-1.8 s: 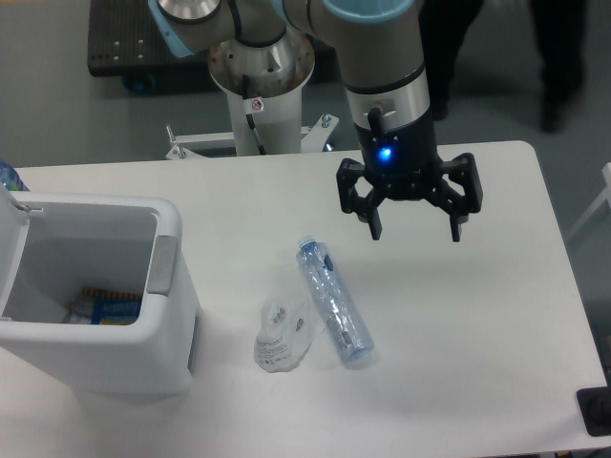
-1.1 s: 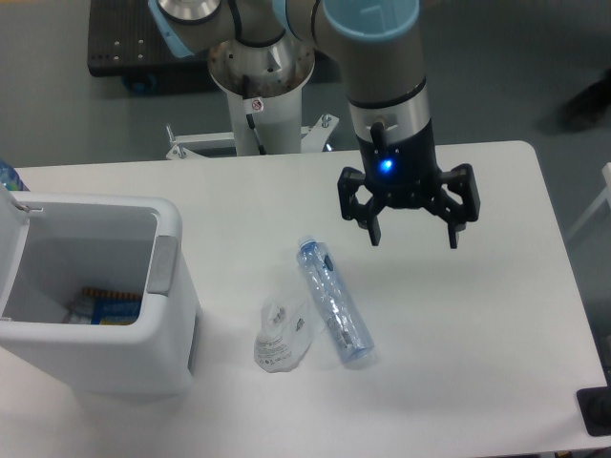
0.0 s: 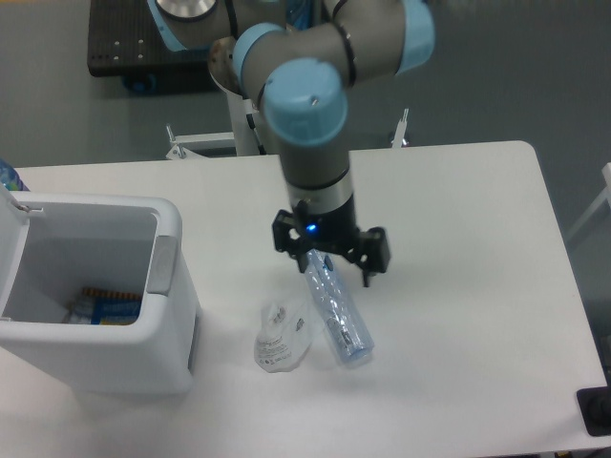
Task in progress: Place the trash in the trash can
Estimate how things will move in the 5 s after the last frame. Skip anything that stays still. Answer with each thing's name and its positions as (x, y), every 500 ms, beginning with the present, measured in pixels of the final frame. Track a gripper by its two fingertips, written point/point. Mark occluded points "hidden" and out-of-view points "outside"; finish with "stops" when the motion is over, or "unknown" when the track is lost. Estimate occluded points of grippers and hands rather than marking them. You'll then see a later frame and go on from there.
crumpled white plastic wrapper: (283, 337) (283, 337) (283, 337) (283, 337) (286, 340) (293, 341) (300, 343) (278, 311) (197, 281) (107, 265) (97, 285)
gripper: (368, 281)/(309, 268) (326, 300)/(280, 276) (304, 324)/(264, 295) (299, 329)/(260, 299) (289, 323)/(273, 311) (286, 318)/(284, 316) (313, 313)/(311, 312) (308, 282)/(304, 281) (215, 234)/(210, 233) (116, 229)/(112, 227) (125, 239)/(52, 203)

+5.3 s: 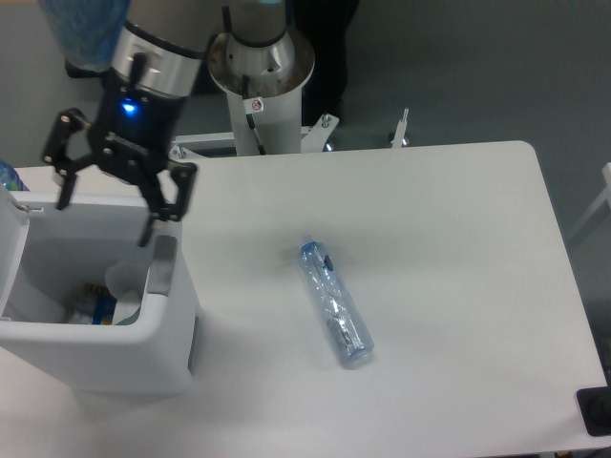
gripper: (133, 240)/(59, 205) (277, 250)/(202, 239) (371, 256)/(302, 263) (401, 291)/(336, 301) (407, 310)/(347, 321) (394, 324)/(340, 334) (385, 331)/(333, 342) (377, 336)/(327, 345) (377, 335)/(330, 345) (373, 338)/(335, 345) (370, 338)/(338, 345)

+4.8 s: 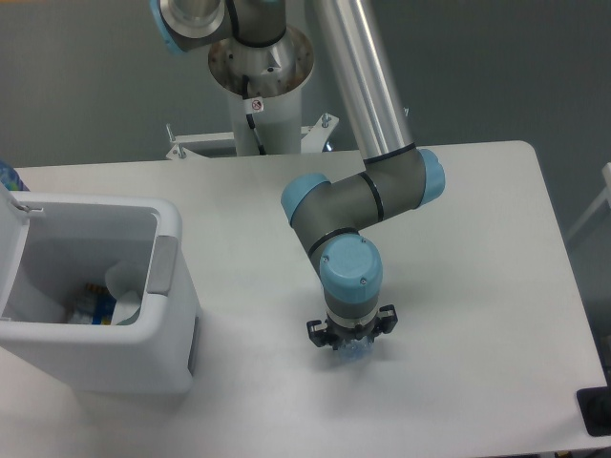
clear blue plastic bottle: (338, 302) (339, 302) (354, 316) (364, 331) (333, 333) (239, 302) (157, 287) (78, 290) (71, 284) (72, 279) (71, 277)
gripper: (371, 338)/(337, 345) (370, 339)/(339, 345) (376, 340)/(344, 347) (410, 373)/(368, 382) (381, 371)/(330, 377) (304, 330)/(246, 330) (193, 327)/(130, 321) (114, 331)/(51, 323) (106, 326)/(13, 308) (159, 318)/(68, 306) (265, 294)/(183, 283)

